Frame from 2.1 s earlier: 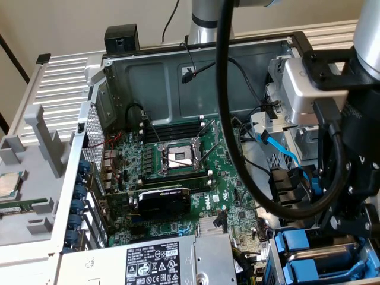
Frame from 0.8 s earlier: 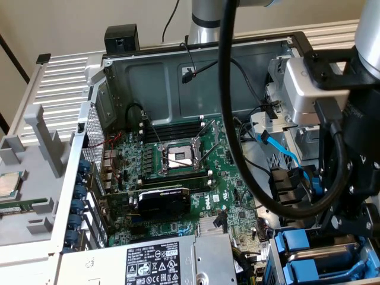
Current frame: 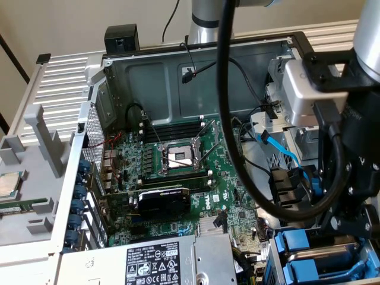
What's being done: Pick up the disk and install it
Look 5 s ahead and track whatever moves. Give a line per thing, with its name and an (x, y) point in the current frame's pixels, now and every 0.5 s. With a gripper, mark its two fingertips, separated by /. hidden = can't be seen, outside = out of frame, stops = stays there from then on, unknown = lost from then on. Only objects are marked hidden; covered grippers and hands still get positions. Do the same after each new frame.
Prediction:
black robot gripper: (319, 222)/(327, 236) (319, 222)/(327, 236) (319, 222)/(327, 236) (319, 223)/(327, 236) (319, 223)/(326, 237) (318, 223)/(326, 237) (318, 223)/(327, 238) (319, 220)/(328, 236) (322, 214)/(331, 230) (324, 208)/(333, 223) (325, 201)/(335, 215)

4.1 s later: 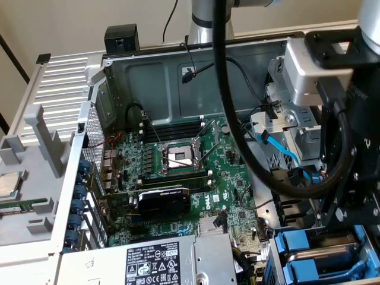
black robot gripper: (323, 213)/(332, 229) (324, 206)/(334, 221) (325, 199)/(336, 213) (327, 192)/(338, 206) (328, 185)/(339, 198) (327, 181)/(339, 194) (325, 178)/(337, 191) (324, 177)/(336, 190) (323, 176)/(334, 189) stops

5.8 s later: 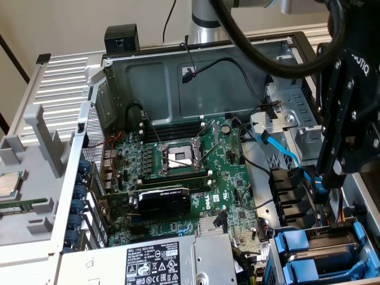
black robot gripper: (320, 173)/(331, 187) (319, 176)/(330, 190) (317, 179)/(328, 194) (313, 182)/(325, 198) (310, 185)/(321, 202) (308, 187)/(320, 204) (308, 188)/(319, 204) (308, 189)/(319, 205) (308, 190)/(318, 205) (309, 193)/(319, 208) (311, 201)/(320, 216)

